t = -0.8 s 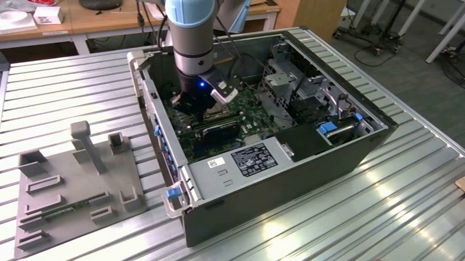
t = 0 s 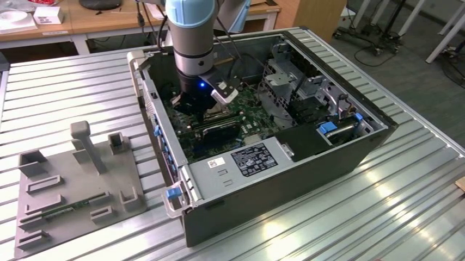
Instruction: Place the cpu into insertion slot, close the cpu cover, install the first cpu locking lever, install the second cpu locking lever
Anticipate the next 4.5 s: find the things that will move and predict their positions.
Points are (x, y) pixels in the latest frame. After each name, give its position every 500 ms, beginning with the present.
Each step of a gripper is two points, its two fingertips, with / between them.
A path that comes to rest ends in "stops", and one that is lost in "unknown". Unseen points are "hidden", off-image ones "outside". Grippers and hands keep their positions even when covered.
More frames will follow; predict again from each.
gripper: (201, 121)/(201, 121) (201, 121)/(201, 121) (201, 118)/(201, 118) (203, 118)/(202, 118) (208, 116)/(207, 116) (214, 115)/(214, 115) (215, 113)/(214, 113) (213, 110)/(213, 110) (212, 107)/(212, 107) (212, 106)/(212, 106)

